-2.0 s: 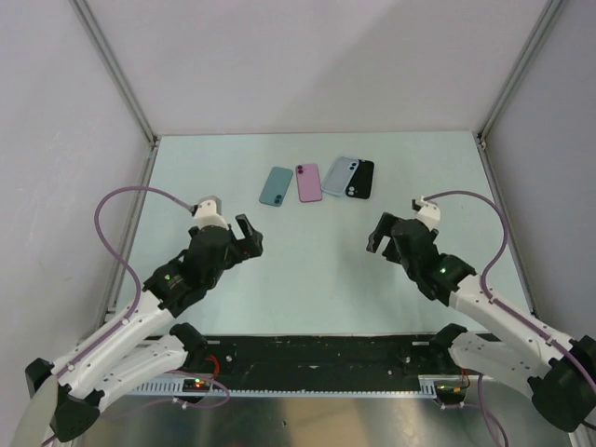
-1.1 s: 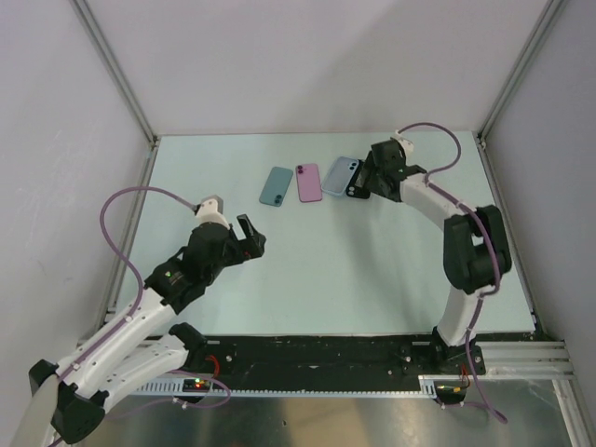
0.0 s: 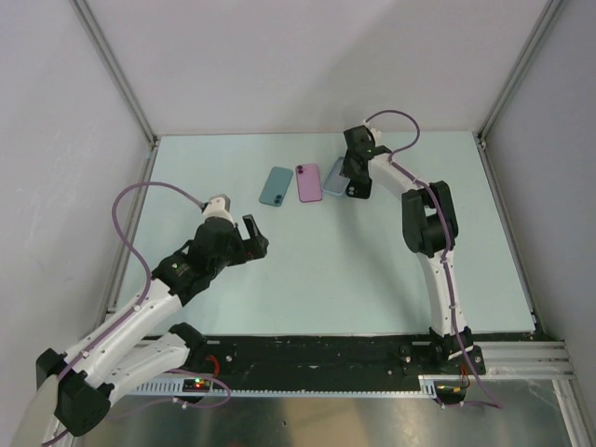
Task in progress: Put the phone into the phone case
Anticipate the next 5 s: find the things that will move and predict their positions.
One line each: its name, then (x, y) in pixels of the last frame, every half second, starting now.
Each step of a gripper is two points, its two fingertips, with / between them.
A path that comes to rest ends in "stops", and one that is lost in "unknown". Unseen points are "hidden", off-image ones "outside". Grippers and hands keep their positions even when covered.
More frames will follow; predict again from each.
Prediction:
clear blue phone case: (340, 176) (340, 176) (345, 177) (336, 258) (333, 265) stops
robot's left gripper: (236, 247)/(265, 240) (236, 246)/(266, 239) (239, 240)/(268, 231) (245, 207)/(273, 197) (250, 191)/(278, 188) (256, 184)/(283, 183) (259, 192)/(284, 191) (260, 194)/(284, 192) (252, 189)/(279, 192) (249, 186)/(274, 193) (250, 181)/(275, 189)
robot's right gripper: (348, 175)/(359, 178) (354, 177)/(354, 177) (360, 180)/(360, 180) (350, 259)/(350, 259) (332, 259)/(361, 259) (339, 240)/(369, 242) (342, 238)/(372, 241) (343, 237)/(373, 241) (344, 238)/(374, 241) stops

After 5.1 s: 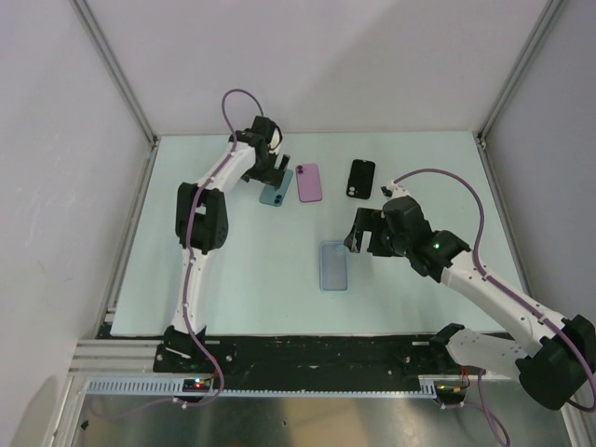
teal phone: (276, 186) (276, 186) (276, 186) (276, 186) (276, 186) (276, 186) (276, 186) (276, 186) (275, 197) (274, 227) (280, 242)
robot's left gripper: (250, 181)/(275, 189) (249, 177)/(275, 185) (246, 178)/(271, 183) (257, 182)/(283, 187) (275, 186)/(300, 194) (261, 183)/(285, 190) (263, 188)/(285, 194) (263, 191)/(285, 195) (264, 195)/(283, 198) (262, 232)/(282, 234) (269, 250)/(288, 249)
robot's right gripper: (347, 241)/(377, 244) (348, 241)/(377, 244) (348, 243)/(378, 245) (349, 242)/(378, 245) (349, 243)/(378, 246) (348, 244)/(377, 247) (348, 244)/(377, 246) (348, 243)/(377, 246) (347, 247)/(376, 249) (332, 238)/(358, 240) (299, 215)/(318, 220)

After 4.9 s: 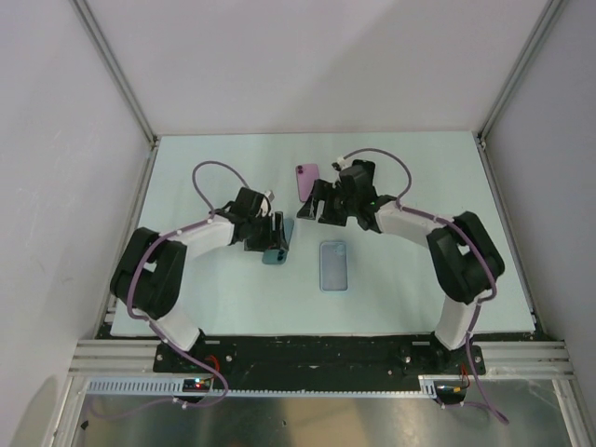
teal phone: (278, 241) (290, 244) (294, 246) (296, 243) (306, 230) (313, 229) (320, 226) (317, 226) (314, 225) (311, 224) (317, 220)
robot's left gripper: (268, 250)/(287, 249) (279, 253)/(297, 252) (283, 254)/(301, 252) (282, 252)/(304, 249) (280, 237)/(304, 237) (288, 232)/(315, 243) (299, 226)/(321, 240) (303, 223)/(319, 236) (312, 230)/(314, 232) (307, 227)/(309, 228) (311, 220)/(313, 220)
robot's right gripper: (300, 214)/(319, 219) (290, 220)/(305, 226) (292, 229)/(297, 232) (295, 227)/(295, 228) (307, 211)/(308, 212) (319, 219)/(320, 220) (324, 218)/(325, 219) (321, 217)/(322, 218) (321, 219)/(323, 221) (339, 184)/(355, 206) (343, 194)/(349, 201)

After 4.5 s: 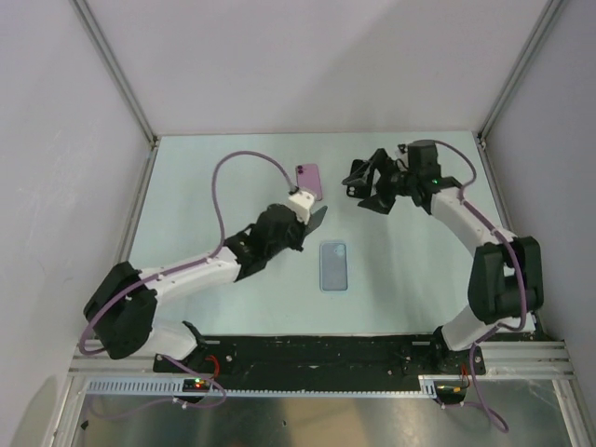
teal phone: (311, 224) (317, 220) (323, 216) (328, 213) (330, 213) (335, 212) (377, 203) (388, 213) (391, 216) (384, 220) (361, 228)
clear blue phone case: (333, 265) (333, 265) (333, 265) (333, 265) (333, 265) (333, 265) (333, 265) (333, 265) (330, 267) (313, 266) (290, 259)
robot's left gripper: (306, 225)/(308, 227) (313, 220)/(314, 220) (318, 216)/(319, 216) (323, 213)/(324, 212) (326, 216)/(327, 215) (321, 215)/(328, 211) (310, 232)/(325, 232) (316, 247)/(327, 250) (317, 249)/(324, 251) (297, 249)/(297, 249) (263, 268)/(263, 268)
robot's right gripper: (344, 183)/(358, 203) (343, 193)/(348, 199) (338, 201)/(338, 204) (339, 213)/(338, 215) (340, 215)/(339, 216) (343, 215)/(343, 216) (383, 206)/(383, 207) (390, 216)/(391, 217) (393, 221)/(394, 222) (392, 222)/(393, 223) (357, 233)/(358, 234)

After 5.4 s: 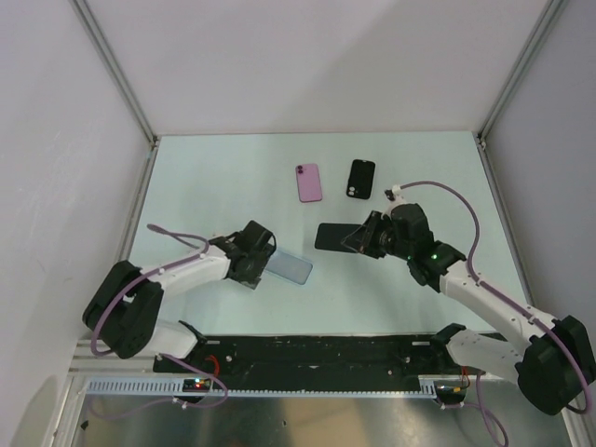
teal phone: (344, 237) (348, 236) (359, 233) (359, 236) (348, 243) (332, 256) (322, 260) (317, 262) stops
clear blue phone case: (286, 265) (286, 265) (287, 265) (290, 264) (305, 264) (313, 265) stops
robot's left gripper: (259, 277)/(270, 254) (255, 245)/(272, 242) (258, 249)/(274, 251) (265, 254)/(270, 255) (281, 262)/(281, 262) (288, 264)/(288, 264) (290, 264)/(290, 264) (286, 264)/(291, 264) (286, 255)/(289, 255) (287, 262)/(287, 262) (287, 262)/(287, 262)
robot's right gripper: (344, 241)/(345, 241) (347, 239)/(348, 239) (359, 238)/(360, 239) (359, 239)/(360, 240) (349, 246)/(350, 246) (333, 259)/(334, 259) (324, 264)/(325, 265) stops

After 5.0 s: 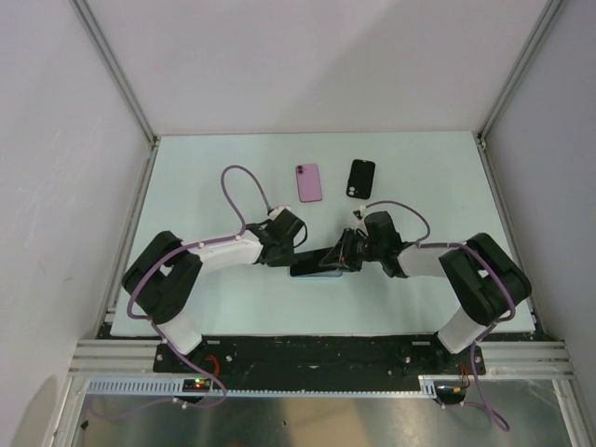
robot's left gripper: (287, 262)/(287, 262) (290, 263)/(290, 263) (291, 264)/(291, 264) (293, 263)/(293, 263) (293, 263)/(293, 263) (293, 263)/(293, 263) (291, 257)/(295, 257) (293, 263)/(299, 262) (298, 270)/(301, 270) (301, 270)/(303, 270) (304, 268)/(306, 268)
robot's right gripper: (322, 262)/(324, 264) (338, 258)/(349, 262) (343, 263)/(355, 265) (346, 268)/(350, 269) (347, 266)/(348, 266) (345, 260)/(347, 260) (341, 258)/(348, 259) (339, 262)/(348, 262) (342, 270)/(350, 270) (345, 271)/(349, 271) (347, 269)/(348, 269)

